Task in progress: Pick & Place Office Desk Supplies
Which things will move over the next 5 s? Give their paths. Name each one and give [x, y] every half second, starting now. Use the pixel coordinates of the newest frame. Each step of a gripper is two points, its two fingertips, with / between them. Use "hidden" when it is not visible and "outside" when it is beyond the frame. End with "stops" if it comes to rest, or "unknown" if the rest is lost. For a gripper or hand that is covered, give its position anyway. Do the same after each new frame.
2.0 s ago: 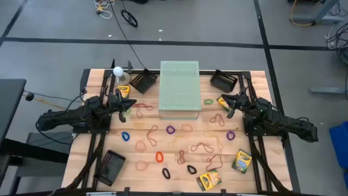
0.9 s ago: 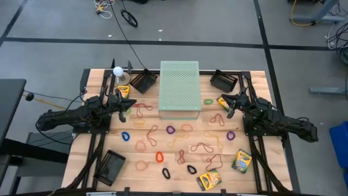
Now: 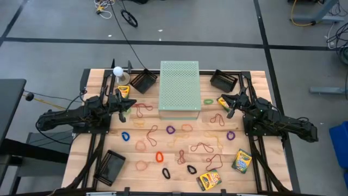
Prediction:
robot's left gripper: [137, 101]/[137, 101] [137, 101]/[137, 101] [136, 99]/[136, 99] [132, 94]/[132, 95] [128, 86]/[128, 86] [137, 81]/[137, 82] [142, 81]/[144, 83] [144, 85]/[148, 89] [144, 90]/[146, 92] [141, 92]/[142, 93] [142, 90]/[144, 95]
robot's right gripper: [221, 95]/[222, 95] [221, 95]/[222, 95] [225, 90]/[226, 89] [228, 87]/[229, 86] [232, 78]/[232, 78] [226, 75]/[226, 75] stops

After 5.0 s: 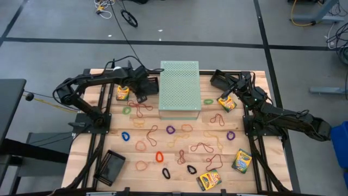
black plastic basket: [146, 87] [146, 87] [144, 84] [154, 74] [166, 62] [173, 59] [177, 62] [179, 64] stops
robot's left gripper: [142, 90]/[144, 95] [144, 91]/[146, 96] [143, 92]/[143, 93] [140, 75]/[140, 76] [162, 62]/[162, 62] [173, 68]/[173, 69] [173, 69]/[173, 70] [174, 72]/[174, 72] [175, 71]/[175, 73] [176, 67]/[177, 72] [169, 71]/[170, 75]

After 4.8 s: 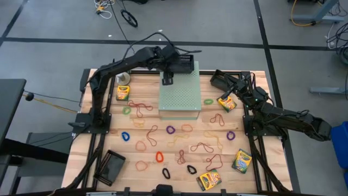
robot's left gripper: [171, 67]/[172, 74] [162, 74]/[162, 75] [154, 79]/[154, 79] [151, 82]/[151, 82] stops
robot's right gripper: [224, 75]/[224, 75] [222, 78]/[222, 78] [223, 81]/[223, 81] [218, 83]/[220, 82] [217, 88]/[220, 86] [219, 86]/[220, 86] [220, 90]/[223, 86] [223, 87]/[223, 87] [220, 90]/[221, 89] [219, 90]/[222, 86] [225, 86]/[225, 86]

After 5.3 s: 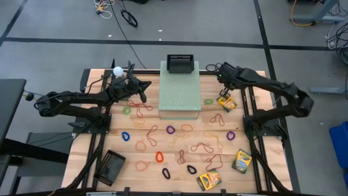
black plastic basket: [230, 77] [206, 77] [181, 83] stops
robot's right gripper: [228, 83]/[229, 83] [206, 87]/[206, 87] [184, 92]/[184, 92] [183, 91]/[183, 90] [182, 91]/[182, 89] [182, 91]/[182, 89] [181, 90]/[181, 89] [182, 90]/[182, 88] [182, 90]/[182, 86] [182, 90]/[182, 86] [182, 87]/[182, 83]

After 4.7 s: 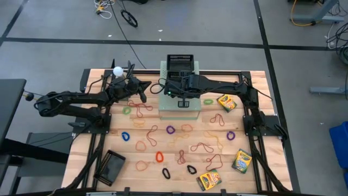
robot's left gripper: [151, 82]/[152, 83] [151, 82]/[152, 83] [151, 82]/[152, 83] [151, 82]/[152, 83] [151, 79]/[152, 79] [154, 74]/[154, 74] [173, 91]/[173, 92] [153, 119]/[153, 120] [128, 141]/[128, 146] [118, 151]/[116, 158] [121, 153]/[119, 159]
robot's right gripper: [181, 90]/[181, 85] [183, 89]/[184, 85] [193, 105]/[193, 104] [201, 109]/[201, 108] [201, 109]/[202, 108] [201, 111]/[201, 111] [203, 114]/[203, 113] [203, 120]/[203, 120] stops

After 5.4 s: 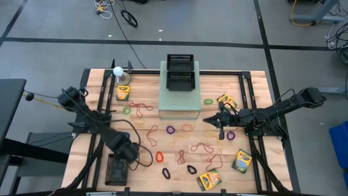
black plastic basket: [117, 170] [148, 146] [161, 127] [174, 107] [175, 102] [176, 101] [178, 101] [179, 101] stops
robot's left gripper: [123, 154]/[123, 155] [144, 130]/[145, 131] [159, 107]/[160, 107] [164, 102]/[164, 102] [162, 100]/[162, 100] [162, 98]/[163, 98] [162, 97]/[164, 97] [161, 99]/[163, 100] [160, 107]/[160, 107] [164, 99]/[164, 100] [165, 99]/[165, 99]

